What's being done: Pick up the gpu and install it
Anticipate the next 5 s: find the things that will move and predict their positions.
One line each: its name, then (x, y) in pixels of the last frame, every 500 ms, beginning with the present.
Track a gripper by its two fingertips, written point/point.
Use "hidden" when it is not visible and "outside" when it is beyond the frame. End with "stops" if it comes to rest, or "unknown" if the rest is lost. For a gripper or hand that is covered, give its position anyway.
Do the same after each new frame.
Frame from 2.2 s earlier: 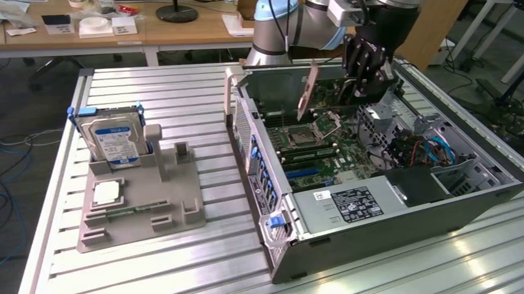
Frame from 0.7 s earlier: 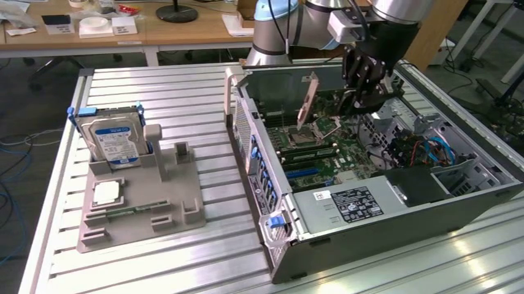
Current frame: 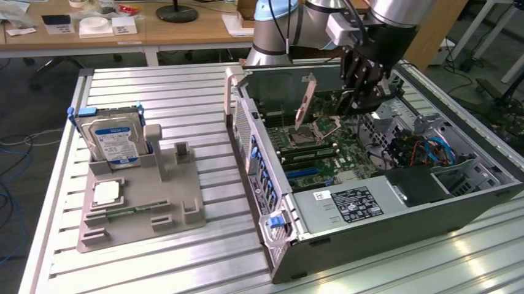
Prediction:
green graphics card with metal bracket: (332, 105) (331, 106) (329, 107) (329, 110) (328, 112) (328, 114) (328, 116) (328, 118) (327, 120) (324, 122) (322, 124)
gripper: (343, 107)/(347, 114) (342, 107)/(346, 114) (341, 108)/(345, 116) (340, 112)/(344, 119) (340, 115)/(344, 122) (340, 116)/(344, 123) (340, 118)/(344, 125) (340, 119)/(344, 127) (340, 119)/(344, 127) (339, 120)/(343, 127) (333, 123)/(337, 130)

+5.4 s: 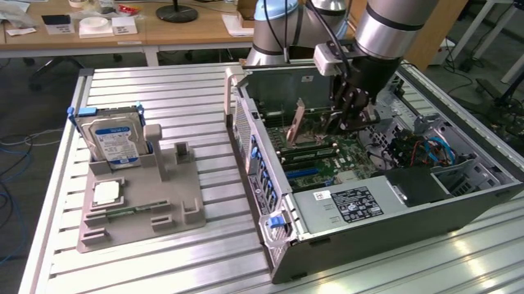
green graphics card with metal bracket: (320, 126) (320, 126) (319, 127) (318, 128) (317, 129) (316, 131) (314, 134) (312, 138) (310, 140) (309, 143) (307, 146)
gripper: (332, 126)/(336, 133) (332, 127)/(336, 134) (332, 127)/(335, 134) (331, 127)/(335, 134) (330, 128)/(334, 135) (329, 131)/(333, 138) (328, 133)/(331, 141) (326, 136)/(330, 143) (325, 139)/(328, 146) (322, 142)/(325, 149) (320, 144)/(324, 151)

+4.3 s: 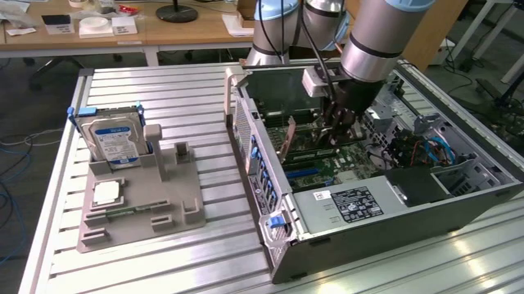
green graphics card with metal bracket: (309, 142) (307, 145) (305, 147) (304, 149) (303, 150) (302, 152) (301, 153) (300, 155) (299, 156) stops
gripper: (324, 141)/(327, 148) (321, 143)/(324, 150) (319, 145)/(322, 153) (317, 148)/(320, 155) (316, 149)/(319, 156) (315, 150)/(319, 157) (313, 151)/(316, 159) (312, 153)/(315, 161) (310, 156)/(313, 163) stops

